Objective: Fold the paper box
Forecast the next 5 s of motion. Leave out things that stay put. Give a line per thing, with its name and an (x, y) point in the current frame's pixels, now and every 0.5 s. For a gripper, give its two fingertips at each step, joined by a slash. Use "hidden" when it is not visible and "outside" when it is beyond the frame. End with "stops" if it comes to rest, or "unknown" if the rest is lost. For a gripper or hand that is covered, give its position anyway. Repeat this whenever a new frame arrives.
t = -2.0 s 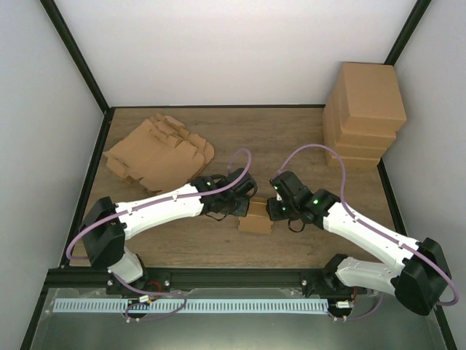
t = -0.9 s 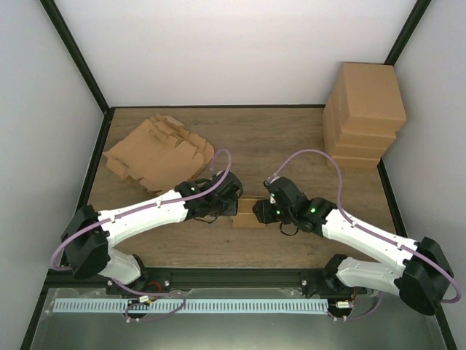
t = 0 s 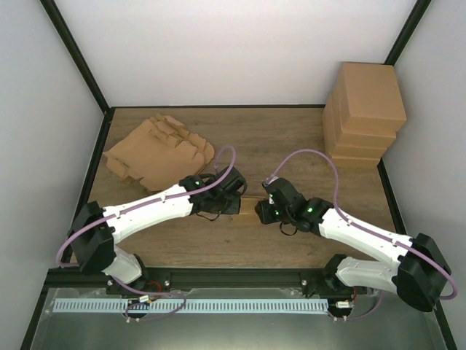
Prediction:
robot's left gripper: (233, 205)/(234, 205) (232, 205)/(233, 205) (230, 205)/(231, 206) (231, 206)/(231, 206) (231, 207)/(231, 207) (231, 207)/(232, 207) (231, 207)/(232, 207) (232, 206)/(233, 207) (226, 207)/(237, 208) (224, 207)/(239, 209) (236, 184)/(237, 184)
robot's right gripper: (256, 209)/(265, 207) (255, 208)/(265, 206) (255, 208)/(264, 206) (254, 207)/(264, 205) (255, 208)/(268, 205) (262, 202)/(269, 200) (265, 203)/(265, 203) (265, 205)/(265, 205) (265, 209)/(267, 209) (262, 206)/(271, 205) (254, 187)/(254, 187)

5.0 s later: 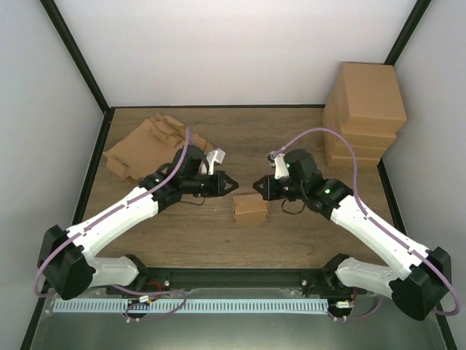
small cardboard box: (250, 209) (251, 209) (251, 209) (251, 209) (251, 209) (252, 210) (256, 216) (259, 220) hidden hidden (354, 201)
robot's left gripper: (238, 186)/(238, 186) (241, 203)/(241, 203) (241, 207)/(241, 207) (239, 204)/(239, 204) (240, 201)/(241, 201) (240, 206)/(240, 206) (247, 233)/(247, 233) (242, 215)/(245, 215) (204, 200)/(215, 200) (193, 197)/(205, 196) (197, 199)/(209, 199)
robot's right gripper: (254, 185)/(254, 185) (258, 199)/(258, 199) (257, 201)/(257, 201) (258, 200)/(258, 200) (259, 200)/(259, 200) (258, 203)/(258, 203) (266, 215)/(267, 216) (270, 221)/(282, 229) (228, 230)/(233, 229) (234, 230)/(234, 230) (282, 208)/(283, 208)

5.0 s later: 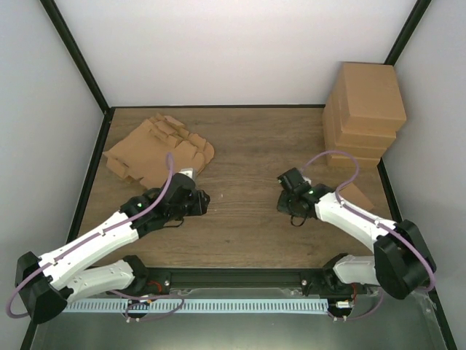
small cardboard box: (354, 201) hidden hidden hidden (386, 190) stops
stack of large cardboard boxes: (363, 117) (363, 117) (363, 117) (363, 117) (363, 117) (363, 117) (363, 117) (365, 116) (372, 115) stops
robot's left gripper: (197, 199)/(210, 199) (200, 200)/(212, 200) (202, 201)/(214, 201) (196, 197)/(208, 196) (190, 191)/(202, 190) (166, 176)/(183, 169) (137, 178)/(156, 162) (140, 180)/(157, 163) (138, 177)/(156, 160) (138, 178)/(156, 161) (133, 174)/(149, 159)
robot's right gripper: (287, 206)/(288, 206) (325, 209)/(328, 212) (349, 197)/(349, 197) (357, 189)/(357, 189) (355, 175)/(355, 176) (288, 168)/(289, 168) (269, 153)/(269, 153) (301, 142)/(301, 142) (319, 143)/(319, 143) (331, 145)/(331, 145) (288, 135)/(289, 135)

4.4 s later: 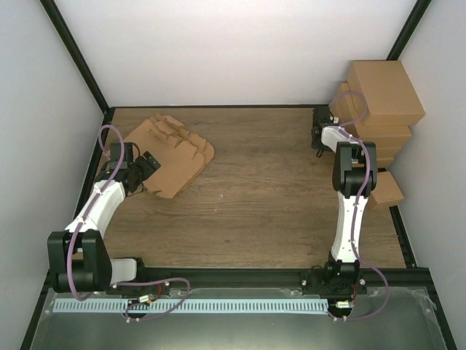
robot's left gripper: (138, 177)/(156, 161) (133, 175)/(151, 159) (129, 178)/(141, 166) (127, 179)/(141, 163) (153, 163)/(175, 155) (176, 171)/(192, 177) (178, 168)/(192, 175) (178, 167)/(190, 174) (180, 168)/(192, 176) (179, 168)/(190, 175) (173, 159)/(181, 164)
robot's right gripper: (331, 145)/(331, 145) (298, 136)/(298, 136) (246, 178)/(251, 176) (246, 198)/(261, 189) (244, 195)/(260, 185) (247, 201)/(263, 191) stops

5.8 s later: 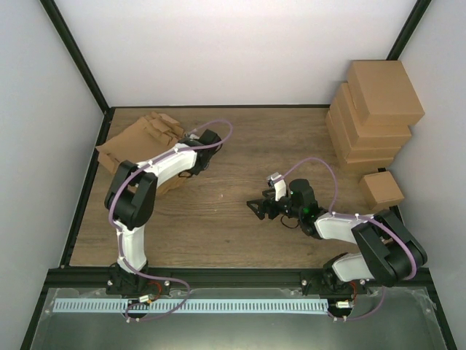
pile of flat cardboard blanks: (152, 152) (152, 152) (152, 151) (151, 151) (151, 150) (149, 149) (146, 148) (144, 147) (142, 146) (139, 145) (135, 144)
robot's left gripper: (172, 159)/(172, 159) (171, 159)/(177, 162) (171, 164)/(183, 171) (173, 165)/(183, 172) (172, 162)/(181, 167) (168, 161)/(176, 167) (167, 162)/(173, 167) (166, 152)/(172, 157) (159, 148)/(167, 154) (152, 146)/(162, 151) (143, 143)/(152, 146)

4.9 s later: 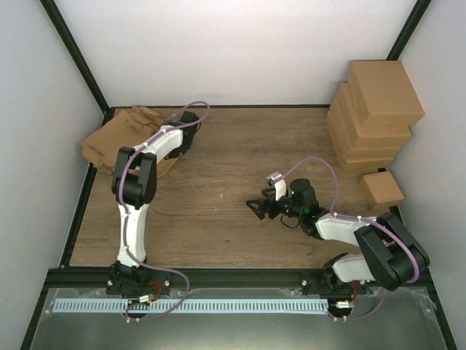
robot's left gripper: (146, 144)/(156, 148) (127, 138)/(137, 140) (135, 146)/(151, 148) (142, 149)/(151, 150) (151, 146)/(154, 146) (146, 101)/(149, 101) (147, 123)/(171, 125) (157, 139)/(176, 144) (159, 142)/(174, 147) (161, 144)/(161, 144) (132, 107)/(133, 107)

